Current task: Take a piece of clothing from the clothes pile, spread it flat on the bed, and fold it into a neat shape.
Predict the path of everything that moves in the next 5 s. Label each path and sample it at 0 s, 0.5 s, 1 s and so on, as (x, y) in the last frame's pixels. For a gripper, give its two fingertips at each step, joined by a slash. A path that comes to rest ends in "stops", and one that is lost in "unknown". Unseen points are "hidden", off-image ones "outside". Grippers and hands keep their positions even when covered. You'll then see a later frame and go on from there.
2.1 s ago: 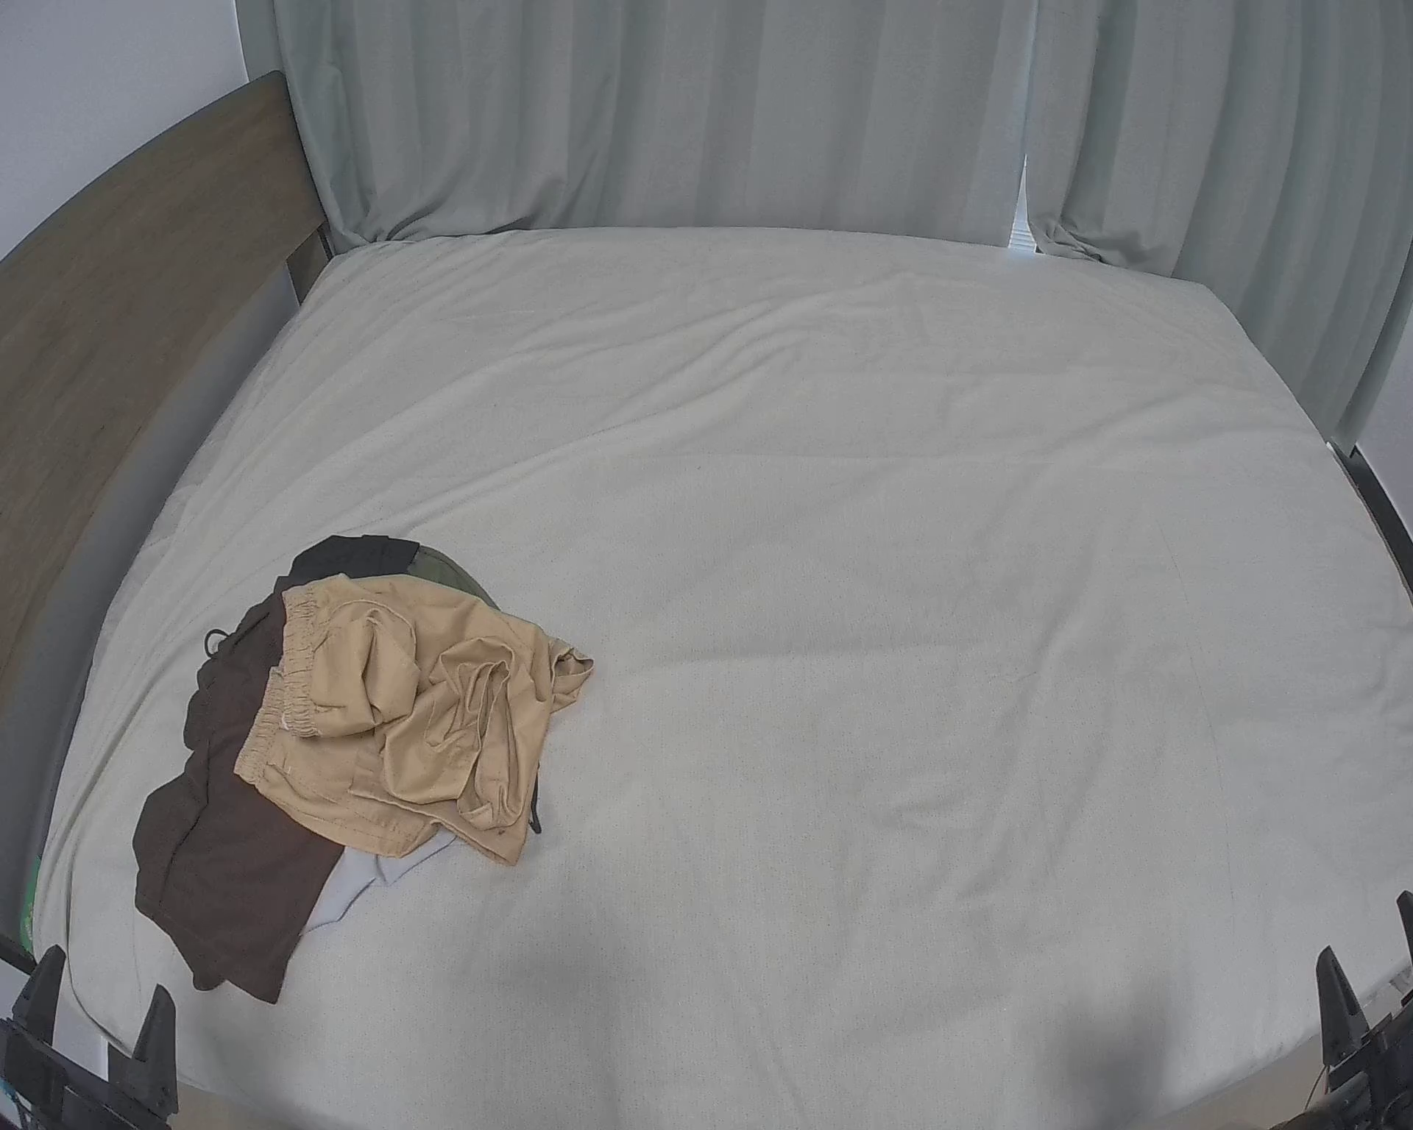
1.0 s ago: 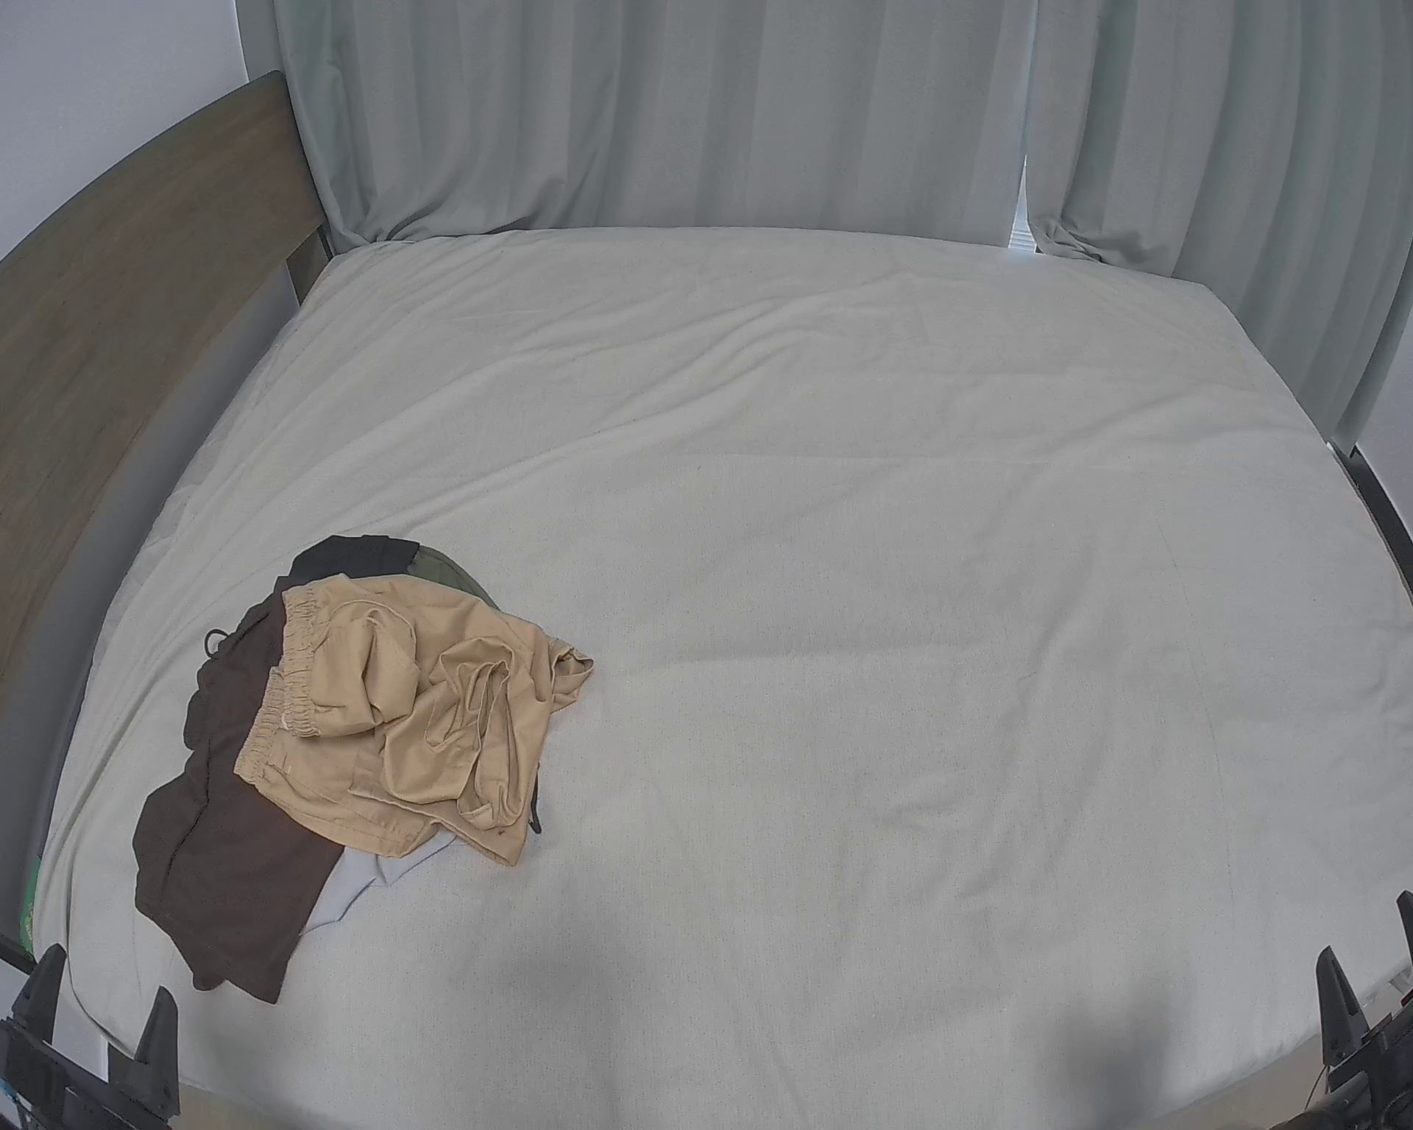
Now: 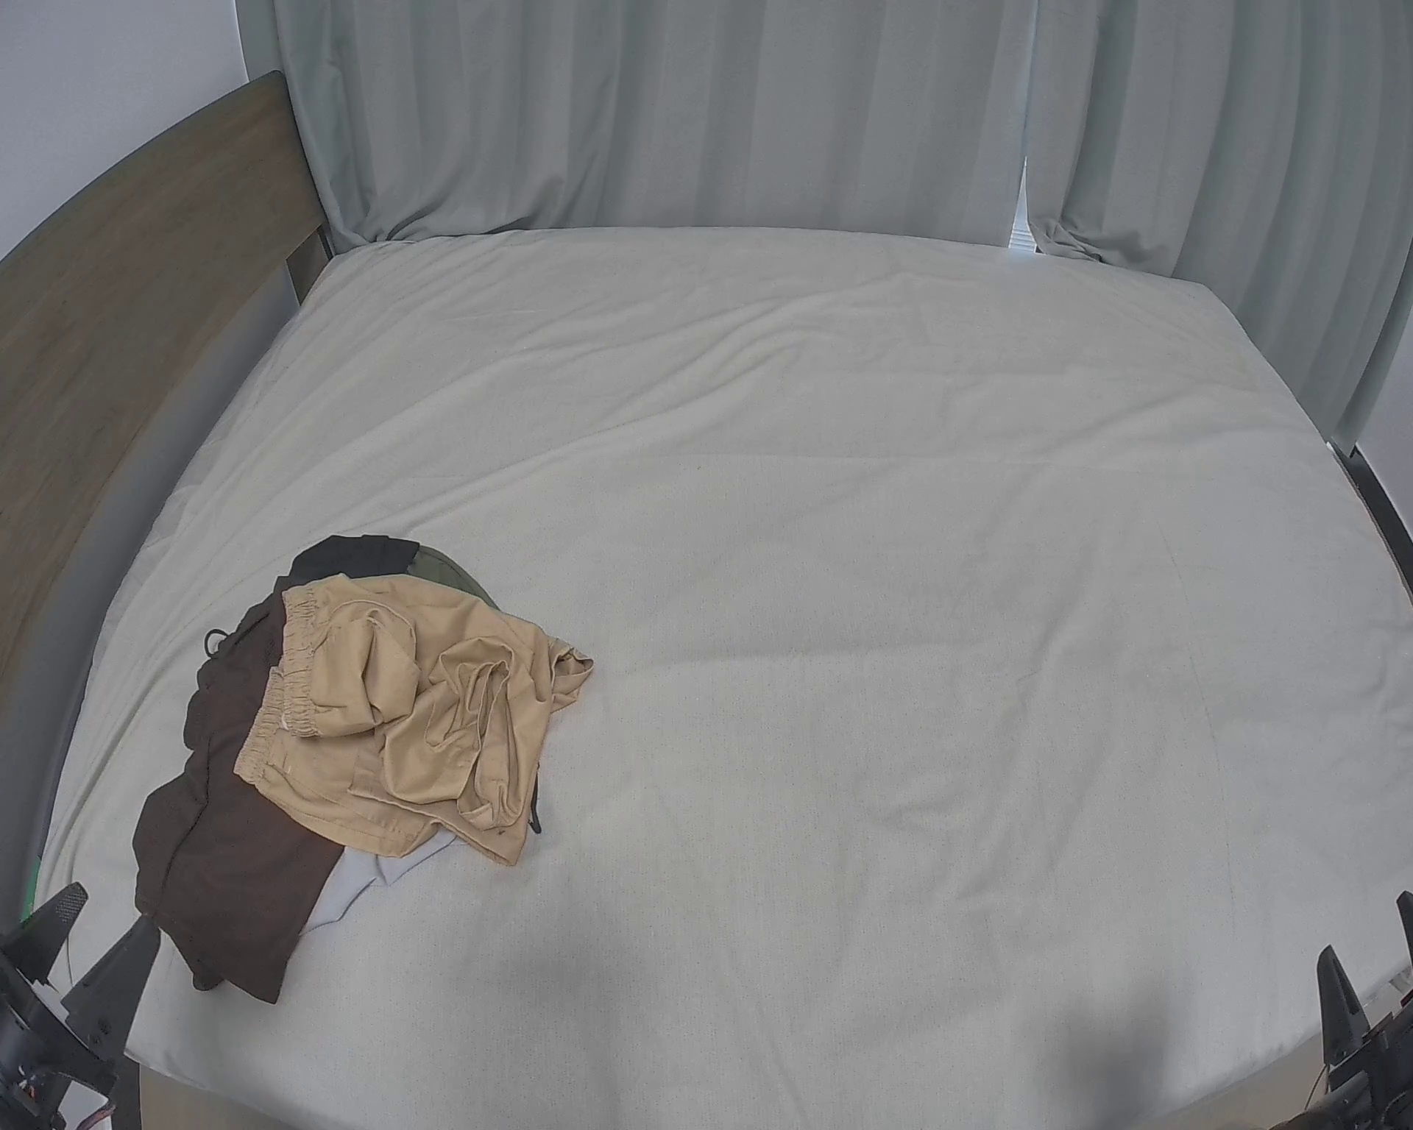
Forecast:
robot's left gripper: (79, 885)/(146, 920) (115, 841)/(155, 851) (141, 741)/(182, 718) (163, 691)/(194, 654) (175, 659)/(205, 608) (209, 647)/(247, 601) (236, 647)/(276, 601) (254, 658)/(295, 613) (268, 658)/(309, 614) (300, 661)/(340, 616) (326, 625)/(360, 568)

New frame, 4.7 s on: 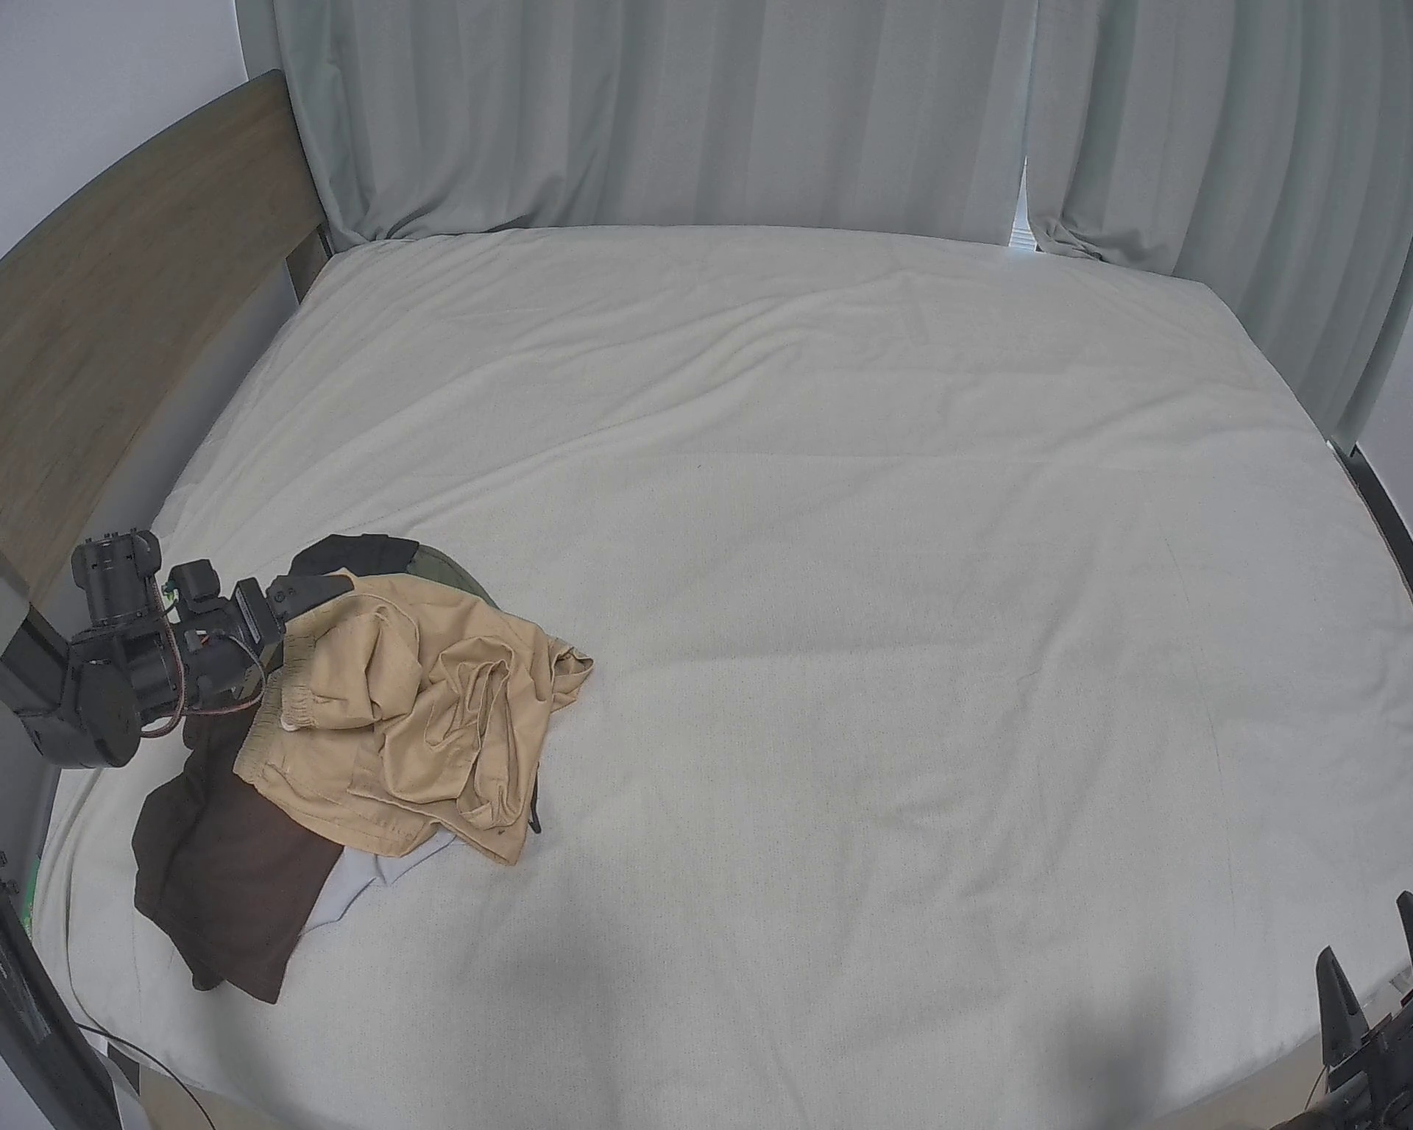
tan drawstring shorts: (413, 709) (413, 708) (413, 707) (415, 708) (426, 716) (437, 724) (454, 734) (495, 750) (538, 763) (598, 770) (742, 765)
robot's left gripper: (310, 638)/(346, 585) (335, 623)/(369, 569) (348, 622)/(367, 594) (344, 609)/(346, 606) (319, 598)/(321, 595) (324, 626)/(325, 624) (360, 620)/(361, 619) (439, 644)/(441, 643) (545, 653)/(547, 654) (682, 666)/(685, 667) (916, 521)/(921, 518)

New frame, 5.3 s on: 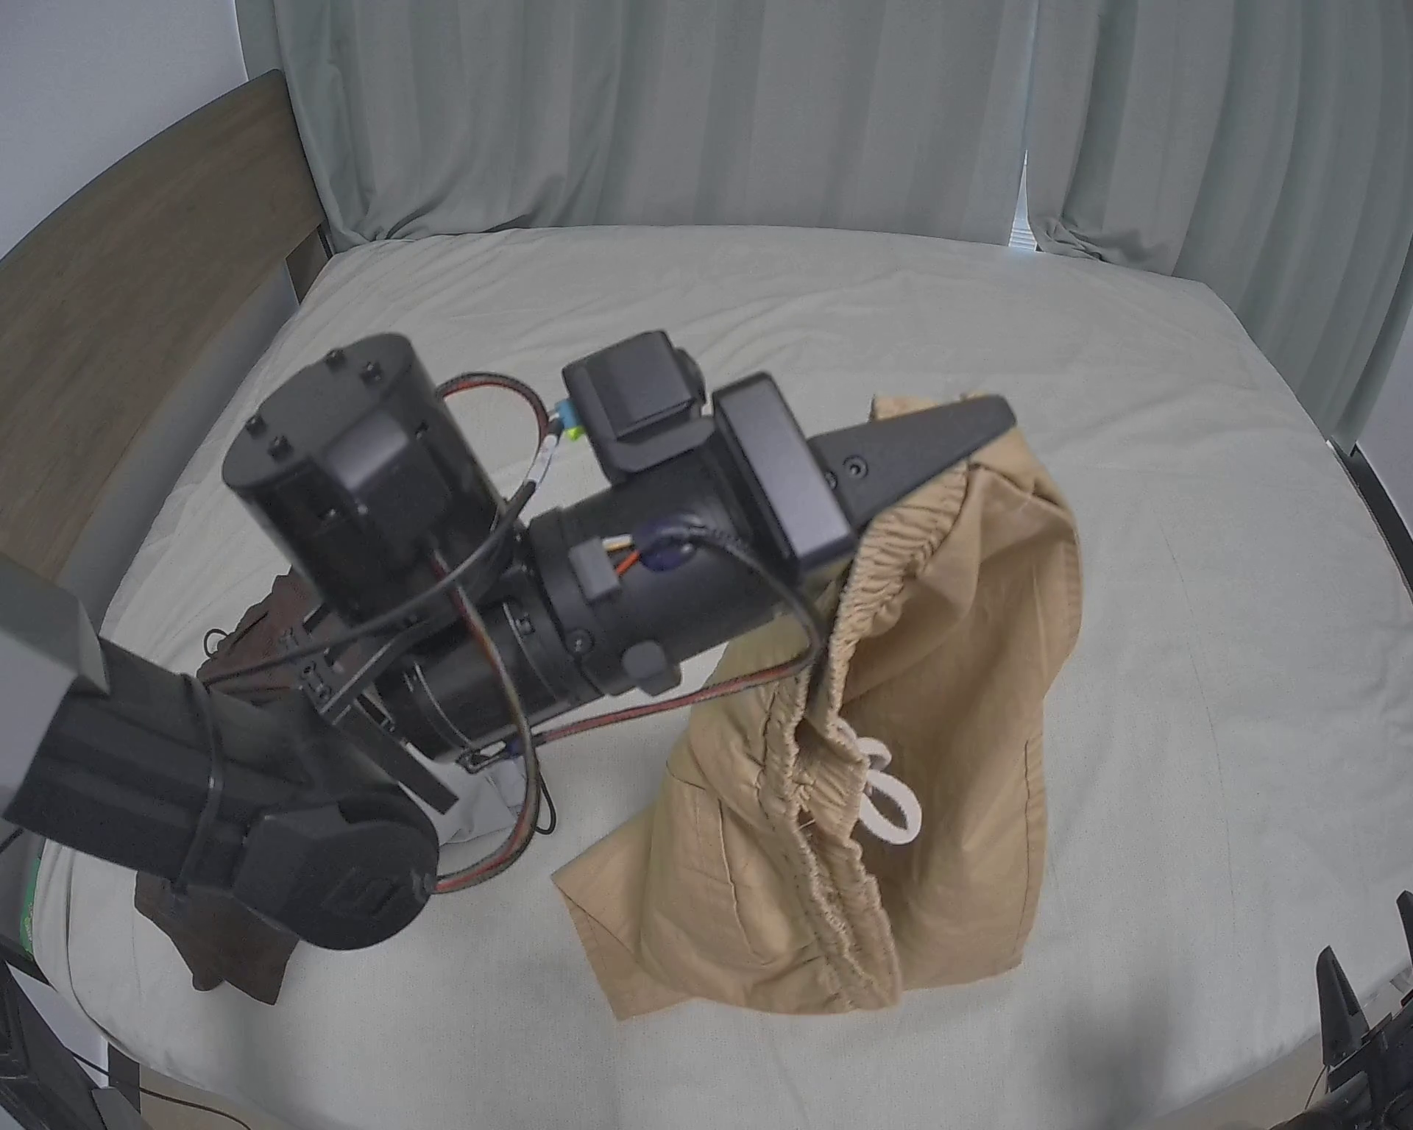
tan drawstring shorts: (861, 757) (960, 673) (882, 697) (804, 720) (726, 744) (701, 752) (694, 758) stops
robot's left gripper: (999, 407)/(1005, 402) (1116, 190)/(1121, 180) (1003, 229)/(1006, 219) (788, 469)/(790, 464) (670, 526)/(672, 522) (563, 548)/(564, 545) (505, 587)/(507, 586) (504, 629)/(508, 629) stops
robot's right gripper: (1332, 943)/(1405, 891) (1332, 943)/(1405, 891) (1332, 943)/(1405, 891) (1332, 943)/(1405, 891) (1332, 943)/(1405, 891) (1332, 943)/(1405, 891) (1332, 942)/(1405, 891) (1332, 942)/(1406, 890) (1345, 930)/outside outside (1333, 814)/(1344, 781)

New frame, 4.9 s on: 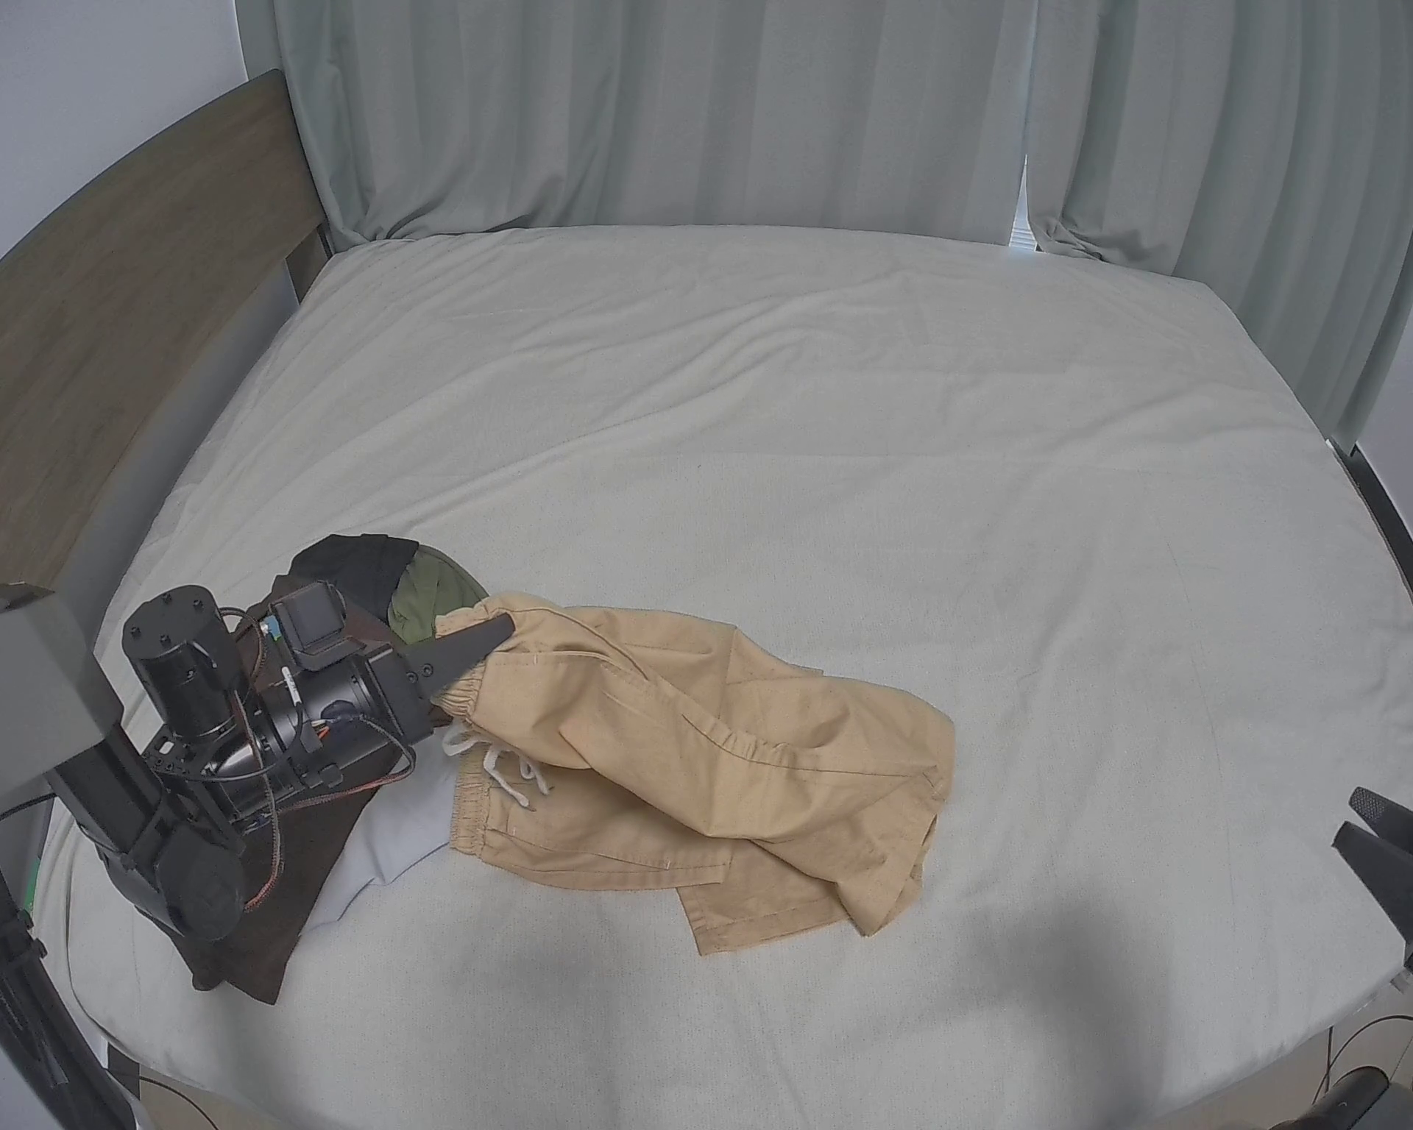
robot's left gripper: (503, 621)/(506, 621) (502, 621)/(504, 621) (505, 627)/(508, 627) (501, 621)/(504, 621) (478, 603)/(481, 603) (467, 596)/(470, 596) (460, 590)/(463, 590) (456, 587)/(459, 587) (453, 583)/(455, 583) stops
robot's right gripper: (1348, 819)/(1362, 787) (1276, 825)/(1266, 778) (1203, 737)/(1190, 697) (1105, 732)/(1113, 712) (1041, 748)/(1061, 731) (996, 766)/(1024, 749) (947, 788)/(980, 785) (926, 787)/(966, 789) (911, 792)/(951, 795) (892, 785)/(935, 785) (885, 778)/(928, 773)

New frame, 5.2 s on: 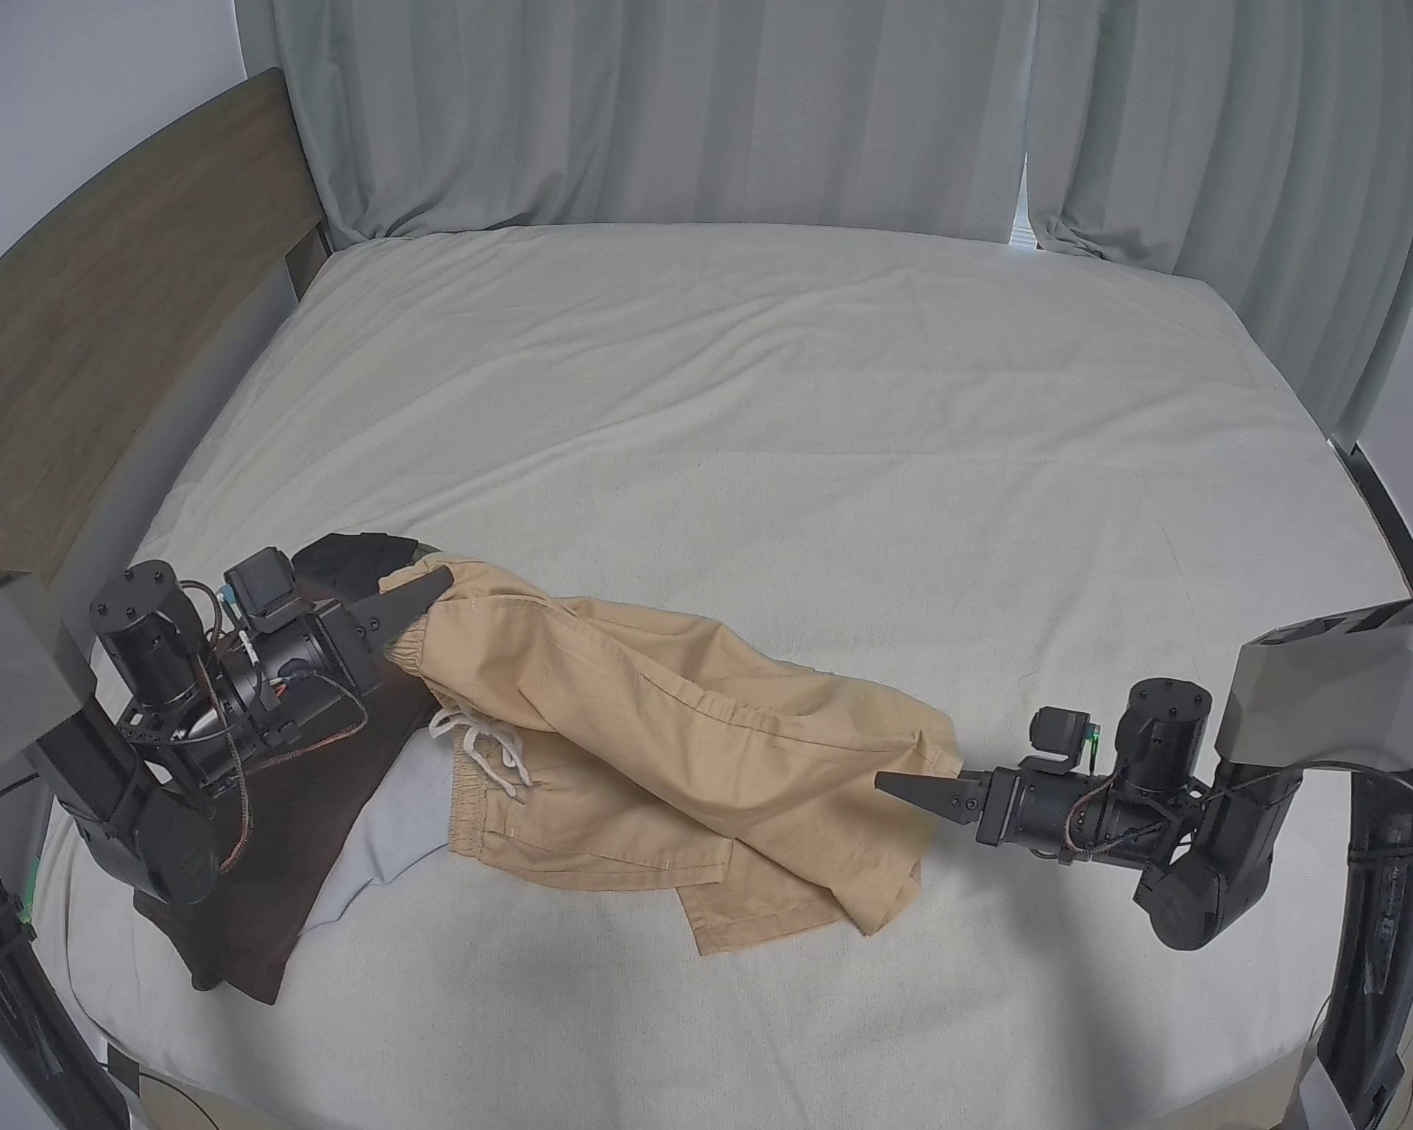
robot's left gripper: (441, 574)/(443, 573) (443, 583)/(446, 582) (451, 624)/(454, 623) (445, 635)/(448, 635) (442, 630)/(444, 630) (441, 628)/(444, 628) (444, 625)/(447, 624) (445, 621)/(448, 621) (442, 574)/(445, 574) (432, 547)/(435, 548) (424, 552)/(427, 555)
robot's right gripper: (882, 774)/(924, 768) (893, 761)/(902, 760) (937, 698)/(939, 699) (938, 763)/(939, 763) (919, 785)/(928, 788) (889, 771)/(915, 775) (867, 776)/(895, 777) (884, 781)/(886, 781) (912, 732)/(914, 732) (941, 685)/(942, 685) (979, 620)/(979, 620)

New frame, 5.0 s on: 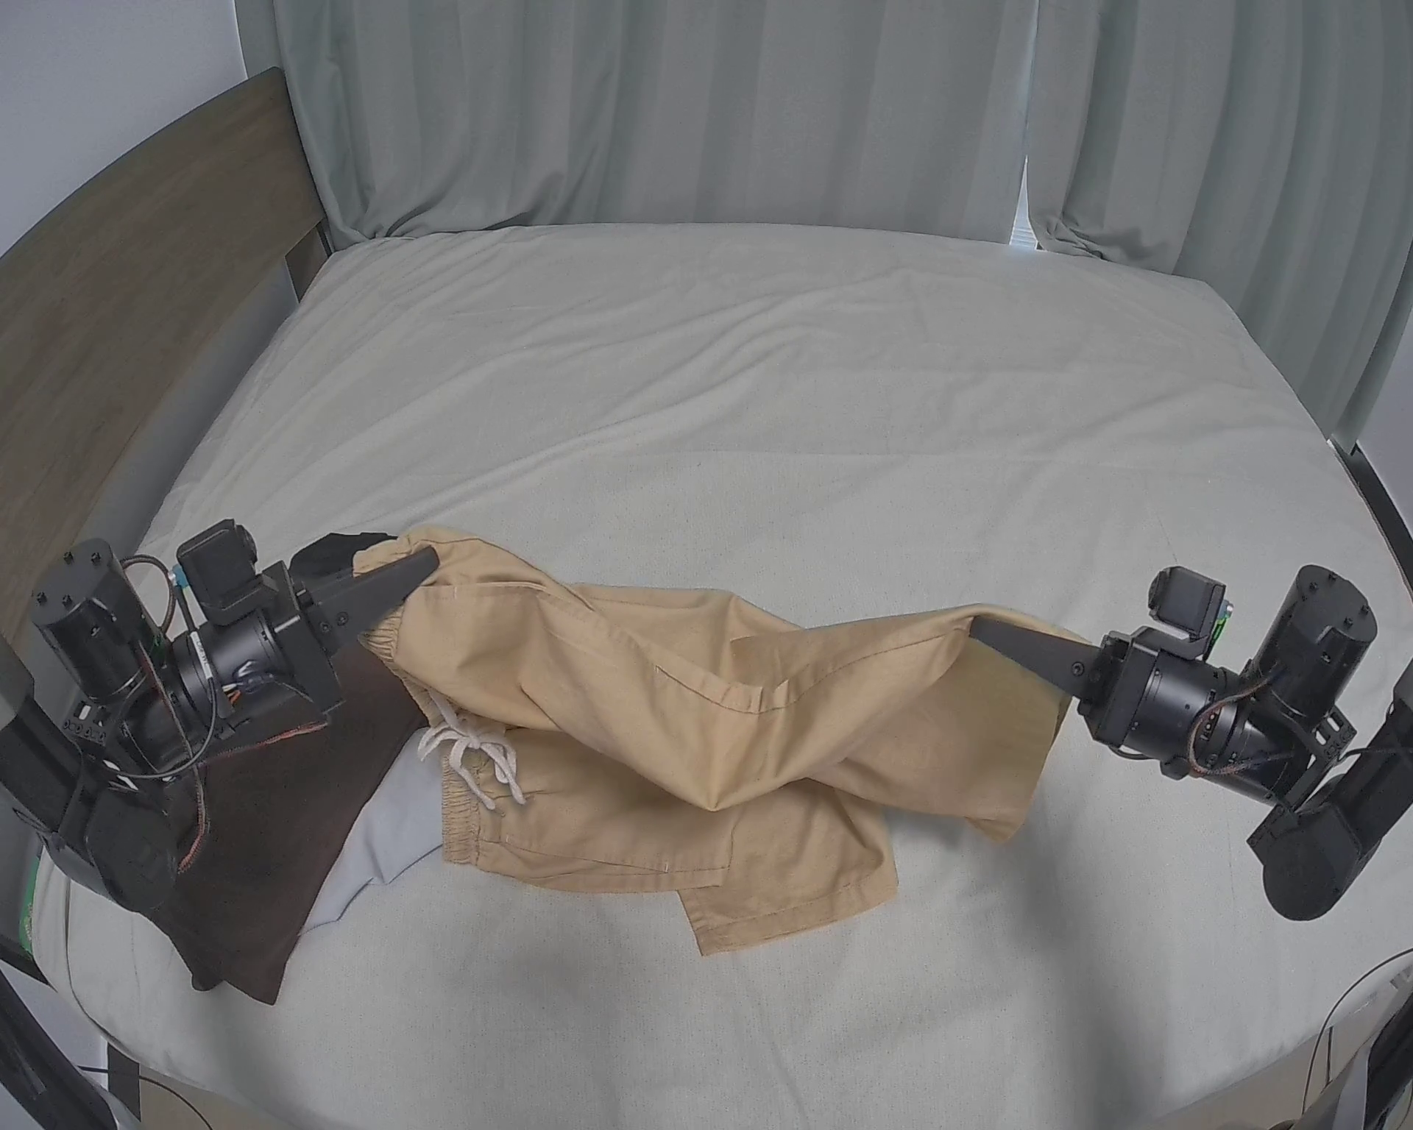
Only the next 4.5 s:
tan drawstring shorts: (695, 731) (698, 709) (704, 689) (706, 680) (706, 680) (706, 675) (706, 669) stops
robot's left gripper: (424, 552)/(427, 555) (383, 532)/(385, 534) (374, 527)/(376, 529) (372, 531)/(375, 532) (369, 529)/(372, 530) (369, 527)/(372, 528) (381, 536)/(384, 537) (398, 499)/(401, 499) (439, 475)/(443, 475) (458, 470)/(461, 470)
robot's right gripper: (979, 620)/(979, 620) (1014, 576)/(1015, 576) (1038, 555)/(1038, 555) (1059, 539)/(1059, 539) (1064, 535)/(1064, 536) (1063, 536)/(1063, 536) (1059, 490)/(1060, 490) (1025, 459)/(1026, 460) (997, 471)/(999, 472) (972, 471)/(974, 472)

